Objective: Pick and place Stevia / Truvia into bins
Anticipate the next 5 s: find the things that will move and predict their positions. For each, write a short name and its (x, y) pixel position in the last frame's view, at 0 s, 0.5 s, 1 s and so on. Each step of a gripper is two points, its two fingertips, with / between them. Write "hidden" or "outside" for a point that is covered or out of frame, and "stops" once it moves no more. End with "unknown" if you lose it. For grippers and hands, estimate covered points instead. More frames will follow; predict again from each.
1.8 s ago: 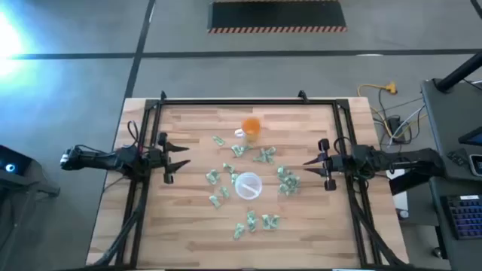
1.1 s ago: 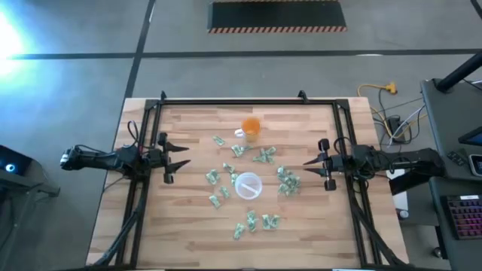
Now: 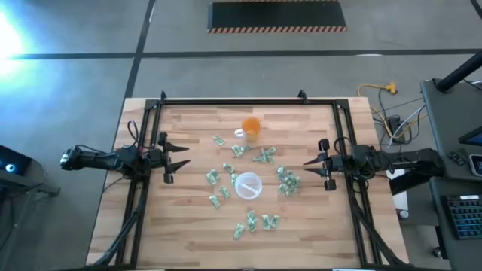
robot's left gripper: (190, 151)/(191, 161) (190, 151)/(191, 161) (190, 151)/(191, 161) (190, 151)/(191, 161) (190, 151)/(191, 161) (188, 148)/(189, 158) (188, 144)/(189, 153) (192, 145)/(195, 154) (197, 142)/(201, 151) (213, 138)/(215, 147) (218, 129)/(218, 138)
robot's right gripper: (304, 169)/(303, 166) (304, 169)/(303, 165) (304, 169)/(303, 166) (304, 169)/(303, 165) (304, 169)/(303, 165) (304, 169)/(303, 165) (309, 162)/(308, 159) (303, 154)/(303, 151) (297, 150)/(298, 146) (281, 171)/(280, 168) (277, 189)/(276, 186)

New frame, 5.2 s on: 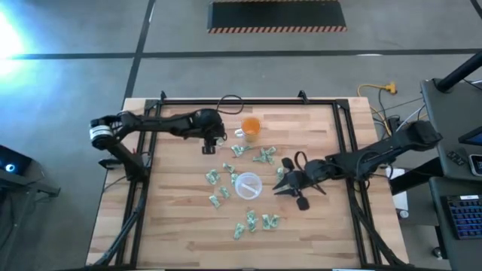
green sweetener packet: (218, 141) (218, 141) (219, 140) (220, 143) (229, 165) (239, 179) (247, 190) stops
robot's left gripper: (218, 129)/(218, 137) (217, 133)/(217, 141) (216, 138)/(216, 140) (218, 139)/(218, 139) (234, 168)/(234, 168) (248, 181)/(248, 181) (248, 178)/(245, 184) (244, 170)/(241, 180) stops
robot's right gripper: (274, 194)/(273, 190) (271, 197)/(269, 192) (270, 197)/(269, 192) (270, 197)/(269, 193) (270, 194)/(269, 190) (274, 193)/(274, 189) (276, 193)/(276, 189) (281, 180)/(281, 177) (284, 172)/(285, 170) (289, 174)/(290, 171) (289, 175)/(290, 172)

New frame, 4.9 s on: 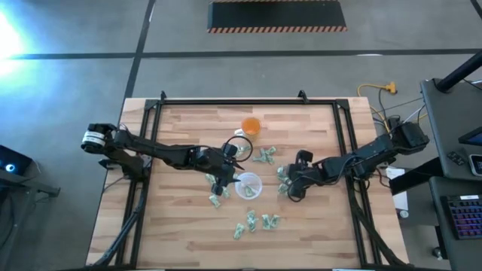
green sweetener packet: (288, 182) (288, 182) (288, 182) hidden hidden hidden hidden (259, 186) (250, 187) stops
robot's left gripper: (244, 169)/(241, 179) (244, 169)/(241, 179) (244, 169)/(241, 179) (244, 169)/(241, 179) (243, 169)/(241, 179) (243, 168)/(241, 178) (234, 167)/(232, 176) (224, 176)/(221, 185) (219, 179)/(217, 189) (217, 167)/(216, 177) (225, 161)/(224, 170)
robot's right gripper: (289, 174)/(290, 172) (288, 171)/(289, 169) (288, 168)/(288, 168) (286, 171)/(288, 166) (287, 169)/(288, 167) (286, 167)/(286, 167) (276, 170)/(276, 170) (257, 184)/(257, 184) (249, 184)/(249, 183) (252, 186)/(251, 181) (270, 186)/(270, 183)

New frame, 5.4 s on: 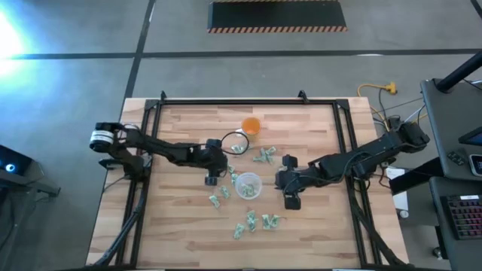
green sweetener packet: (228, 168) (229, 168) (232, 167) (234, 169) (239, 182) (248, 187) stops
green sweetener packet: hidden hidden hidden hidden hidden hidden hidden hidden (286, 179) (269, 183) (258, 185)
robot's left gripper: (226, 160)/(225, 169) (226, 163)/(226, 166) (228, 157)/(228, 157) (231, 169)/(231, 169) (238, 182)/(238, 182) (245, 184)/(245, 184) (246, 178)/(243, 185) (239, 172)/(237, 179) (231, 167)/(229, 175) (219, 170)/(218, 177) (214, 169)/(213, 176)
robot's right gripper: (276, 187)/(276, 184) (280, 185)/(280, 183) (297, 180)/(297, 178) (299, 180)/(300, 178) (299, 181)/(300, 178) (298, 181)/(299, 179) (298, 181)/(298, 180) (297, 181)/(297, 181) (285, 183)/(285, 183) (266, 186)/(266, 186) (252, 188)/(252, 188)

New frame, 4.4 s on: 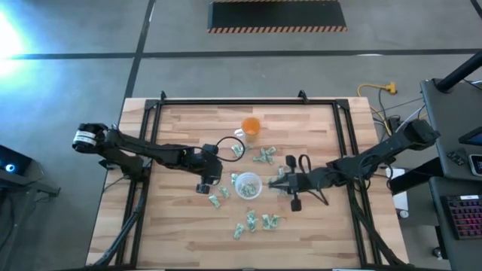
green sweetener packet: (271, 183) (260, 185) (251, 187) stops
green sweetener packet: hidden hidden (211, 178) (211, 179) (212, 180) (215, 180) (224, 180) (234, 181) (243, 185) (247, 188) (247, 189)
robot's left gripper: (221, 170)/(220, 177) (214, 170)/(213, 177) (214, 169)/(213, 176) (215, 168)/(214, 175) (216, 169)/(214, 176) (216, 172)/(216, 172) (223, 167)/(223, 168) (235, 175)/(235, 176) (243, 182)/(243, 183) (243, 179)/(241, 185) (238, 176)/(236, 183)
robot's right gripper: (269, 185)/(269, 185) (255, 188)/(255, 188) (250, 186)/(250, 186) (251, 189)/(250, 184) (255, 188)/(254, 183) (261, 189)/(261, 185) (283, 186)/(283, 183) (288, 193)/(288, 191) stops

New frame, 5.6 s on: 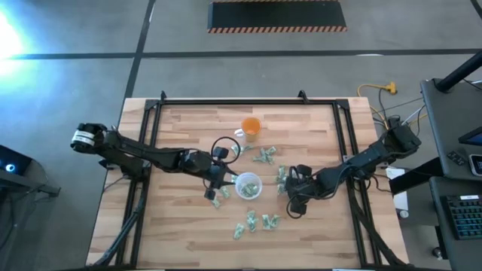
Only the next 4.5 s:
green sweetener packet: hidden hidden hidden hidden (282, 187) (268, 184) (256, 182) (251, 185) (250, 188) (252, 190)
robot's left gripper: (237, 175)/(235, 182) (237, 175)/(235, 182) (237, 176)/(235, 182) (237, 176)/(235, 182) (236, 176)/(234, 182) (228, 170)/(226, 176) (216, 172)/(215, 178) (212, 178)/(210, 184) (212, 175)/(211, 179) (213, 176)/(213, 176)
robot's right gripper: (291, 190)/(291, 190) (289, 192)/(289, 191) (289, 192)/(290, 190) (289, 191)/(289, 191) (284, 190)/(284, 190) (265, 187)/(265, 187) (252, 185)/(252, 185) (251, 186)/(251, 182) (254, 187)/(254, 182) (266, 192)/(266, 189)

